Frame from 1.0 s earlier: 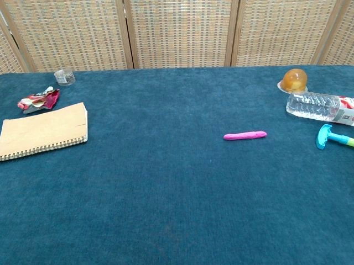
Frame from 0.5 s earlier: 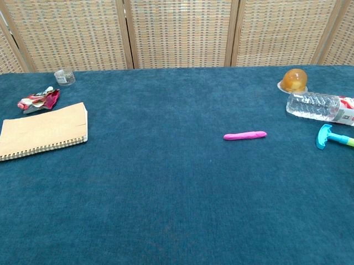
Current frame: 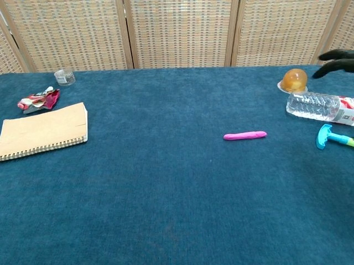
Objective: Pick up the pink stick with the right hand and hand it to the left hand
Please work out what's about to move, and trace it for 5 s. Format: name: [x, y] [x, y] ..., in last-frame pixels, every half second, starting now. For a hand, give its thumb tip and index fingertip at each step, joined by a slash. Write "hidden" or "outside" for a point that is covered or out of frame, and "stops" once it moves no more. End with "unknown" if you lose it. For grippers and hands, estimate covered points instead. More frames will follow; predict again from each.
pink clay stick: [245, 135] [245, 135] [245, 135] [245, 135] [245, 135] [245, 136] [239, 133] [220, 125] [183, 108] [162, 111] [159, 114]
left robot hand: outside outside outside outside outside outside outside outside [41, 92]/[79, 16] [93, 88]/[124, 44] [119, 101]/[143, 76]
right robot hand: [353, 105]/[314, 77] [269, 130]/[253, 108] [253, 140]/[245, 127] [249, 138]/[245, 130] [245, 138]/[242, 132] [245, 139]/[243, 134] [238, 136]/[238, 129] [219, 127]/[220, 121] [181, 109]/[184, 104] [161, 112]/[164, 107] [158, 115]/[162, 110]

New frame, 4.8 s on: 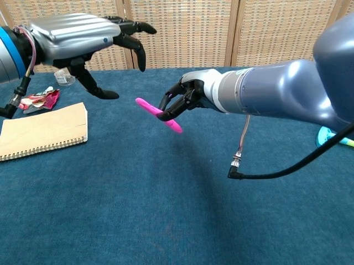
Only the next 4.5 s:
pink clay stick: [159, 114] [161, 114] [162, 115] [162, 116] [163, 115] [165, 115] [168, 115] [169, 113] [172, 109] [176, 98]
left robot hand: [118, 96]/[143, 70] [122, 110]/[142, 89] [135, 111]/[151, 95] [147, 112]/[159, 101] [151, 115]/[160, 105] [153, 116]/[159, 107] [156, 113]/[160, 108] [158, 109]/[162, 105] [159, 100]/[163, 96] [154, 73]/[158, 69]
right robot hand: [157, 115]/[161, 110] [160, 115]/[163, 110] [161, 116]/[164, 111] [162, 117]/[164, 112] [163, 116]/[166, 111] [164, 116]/[168, 111] [167, 116]/[170, 111] [169, 114]/[172, 109] [177, 114]/[180, 109] [190, 115]/[192, 111]

